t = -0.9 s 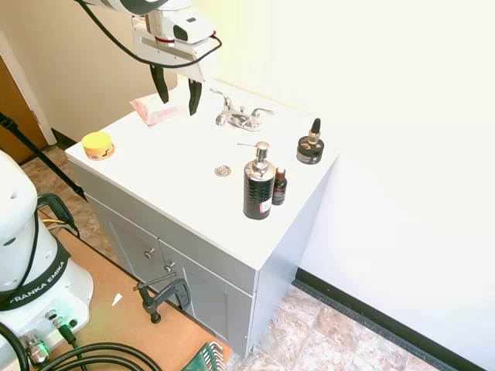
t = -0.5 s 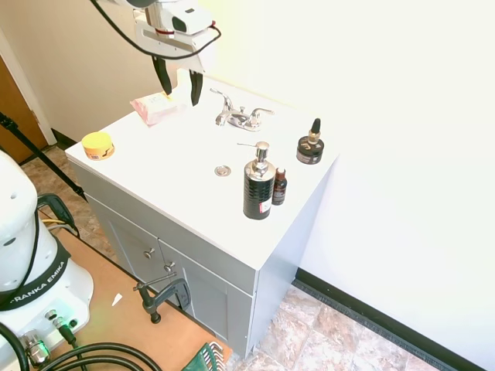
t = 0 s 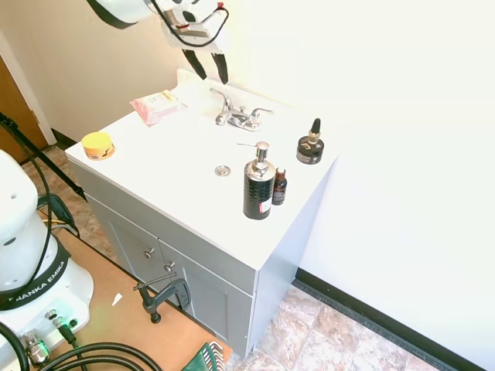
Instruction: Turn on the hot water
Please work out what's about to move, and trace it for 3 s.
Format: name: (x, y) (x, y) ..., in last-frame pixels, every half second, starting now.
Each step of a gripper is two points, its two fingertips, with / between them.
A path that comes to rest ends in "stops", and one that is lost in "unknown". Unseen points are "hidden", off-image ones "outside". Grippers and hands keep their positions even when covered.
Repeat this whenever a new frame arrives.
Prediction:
robot gripper with black fingers: (204, 79)/(225, 84) (212, 77)/(232, 80) (214, 81)/(233, 84) (215, 86)/(234, 89) (216, 91)/(234, 94) (215, 98)/(235, 100) (214, 105)/(235, 106)

